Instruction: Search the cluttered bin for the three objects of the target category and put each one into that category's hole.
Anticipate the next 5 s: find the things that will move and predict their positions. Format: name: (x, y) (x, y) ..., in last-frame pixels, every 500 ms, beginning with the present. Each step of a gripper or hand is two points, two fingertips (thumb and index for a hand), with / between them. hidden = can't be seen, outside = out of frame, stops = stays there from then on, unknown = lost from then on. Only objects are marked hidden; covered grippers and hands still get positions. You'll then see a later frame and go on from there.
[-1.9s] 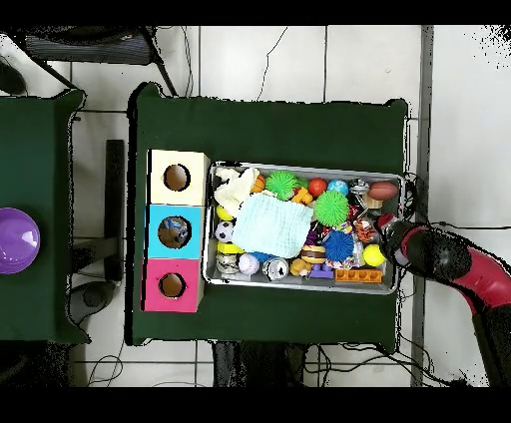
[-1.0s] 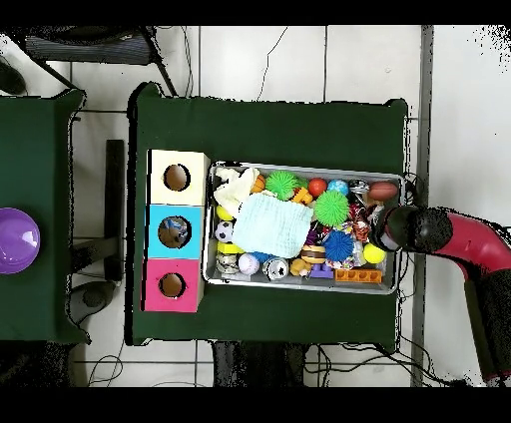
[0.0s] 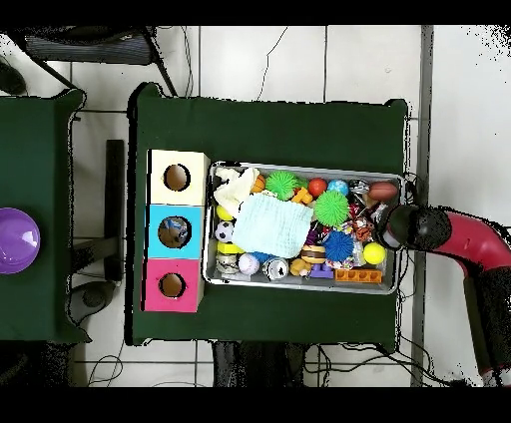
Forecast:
human hand: outside outside (12, 38)/(9, 51) (7, 38)/(4, 54) (6, 34)/(2, 45) stops

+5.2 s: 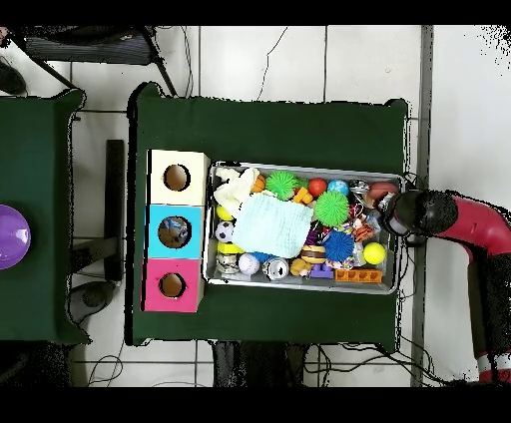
gripper: (383, 209)/(384, 210) (385, 207)/(385, 207) (382, 209)/(382, 209) (386, 208)/(386, 208) (391, 205)/(391, 205) (381, 204)/(391, 212) (385, 200)/(398, 208) (402, 192)/(415, 202) (397, 186)/(409, 196) (389, 181)/(400, 193) (391, 179)/(399, 192)

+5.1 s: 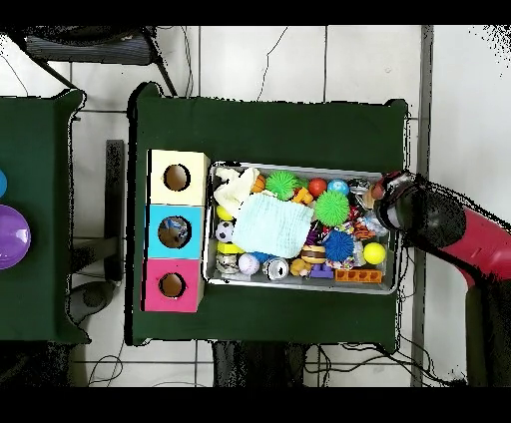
gripper: (391, 180)/(399, 193) (382, 192)/(388, 206) (374, 206)/(379, 220) (364, 221)/(368, 236) (355, 232)/(360, 246) (355, 229)/(359, 243) (355, 221)/(359, 235) (360, 217)/(362, 232) (373, 223)/(373, 238) (383, 231)/(381, 246) (383, 226)/(382, 240)

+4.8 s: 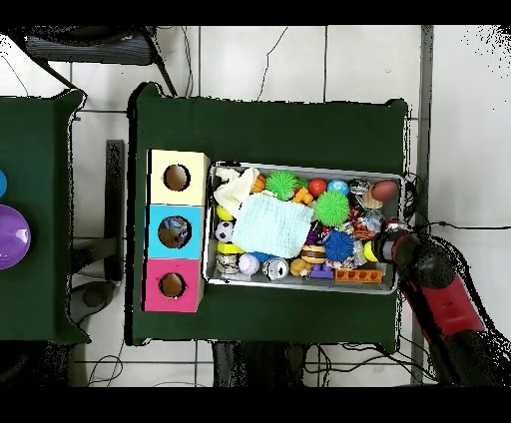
crumpled clear plastic wrapper: (373, 223) (373, 222) (373, 222) (373, 221) (372, 219) hidden hidden hidden (268, 206) (232, 207) (207, 212)
gripper: (383, 227)/(381, 241) (383, 227)/(382, 240) (382, 230)/(382, 235) (383, 229)/(383, 233) (381, 219)/(382, 223) (363, 205)/(363, 205) (336, 200)/(336, 200) (303, 198)/(303, 199) (272, 204)/(272, 204) (233, 207)/(233, 207) (199, 213)/(199, 213)

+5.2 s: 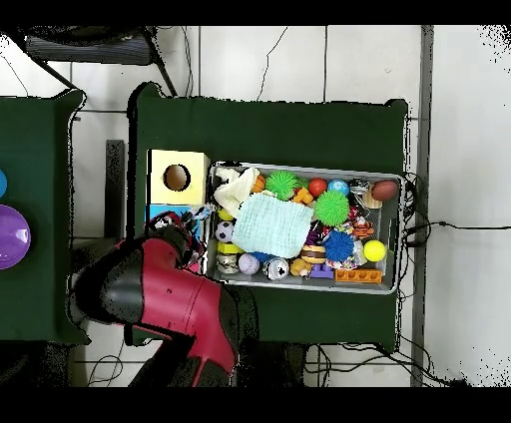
crumpled clear plastic wrapper: (200, 215) (206, 234) (192, 244) (180, 248) (173, 248) (170, 241) (170, 227) (177, 222) (172, 223) (162, 223) (164, 223)
gripper: (199, 220)/(199, 220) (200, 240)/(201, 241) (186, 253)/(186, 254) (176, 256)/(176, 256) (165, 257)/(165, 257) (159, 250)/(159, 250) (162, 233)/(162, 233) (171, 228)/(171, 228) (161, 231)/(161, 231) (154, 228)/(154, 228) (156, 225)/(156, 225)

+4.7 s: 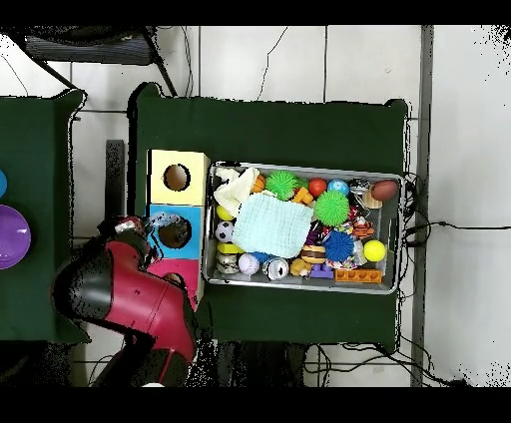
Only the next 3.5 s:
crumpled clear plastic wrapper: (162, 221) (164, 223) (166, 230) (171, 231) (175, 232) stops
gripper: (154, 224)/(154, 225) (157, 227)/(157, 227) (155, 235)/(156, 235) (161, 236)/(161, 236) (166, 225)/(170, 242) (167, 214)/(172, 231) (180, 218)/(187, 234) (224, 220)/(231, 235)

